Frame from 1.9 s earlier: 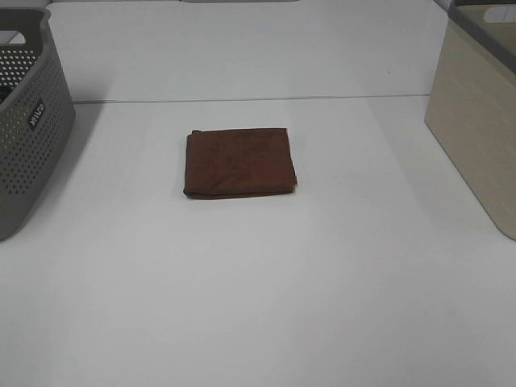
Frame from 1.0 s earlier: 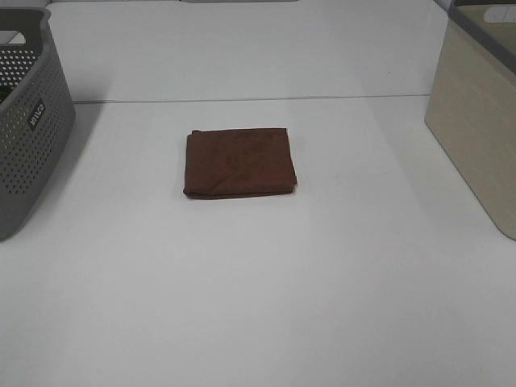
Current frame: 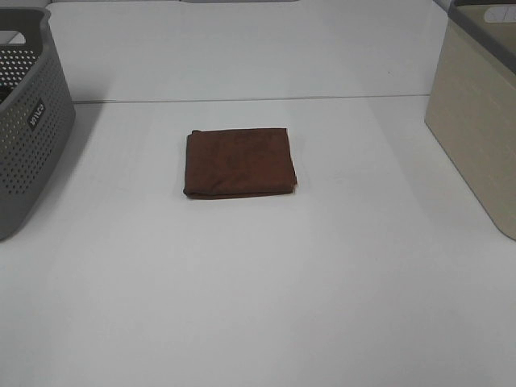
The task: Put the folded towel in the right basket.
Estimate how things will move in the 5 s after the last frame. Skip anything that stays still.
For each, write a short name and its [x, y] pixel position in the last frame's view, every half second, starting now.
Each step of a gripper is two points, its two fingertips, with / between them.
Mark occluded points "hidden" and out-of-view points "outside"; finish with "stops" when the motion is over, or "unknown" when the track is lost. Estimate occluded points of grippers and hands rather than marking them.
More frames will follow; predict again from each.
black robot gripper: outside outside outside outside outside outside outside [427, 27]/[474, 28] [370, 62]/[412, 68] [306, 105]/[342, 116] [281, 131]/[317, 139]

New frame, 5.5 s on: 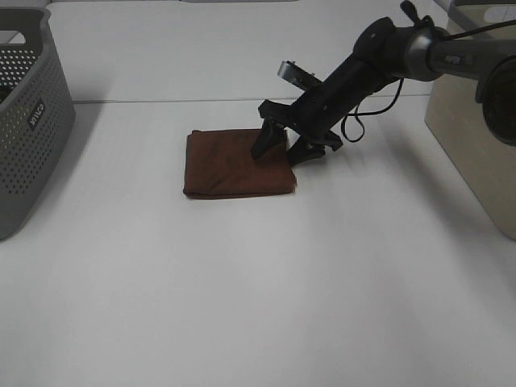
folded brown towel: [239, 163] [234, 162] [288, 83] [382, 16] hidden hidden hidden hidden hidden hidden hidden
black robot gripper: [255, 158]/[289, 164] [259, 157]/[271, 159] [291, 65]/[297, 65] outside outside outside outside outside outside outside outside

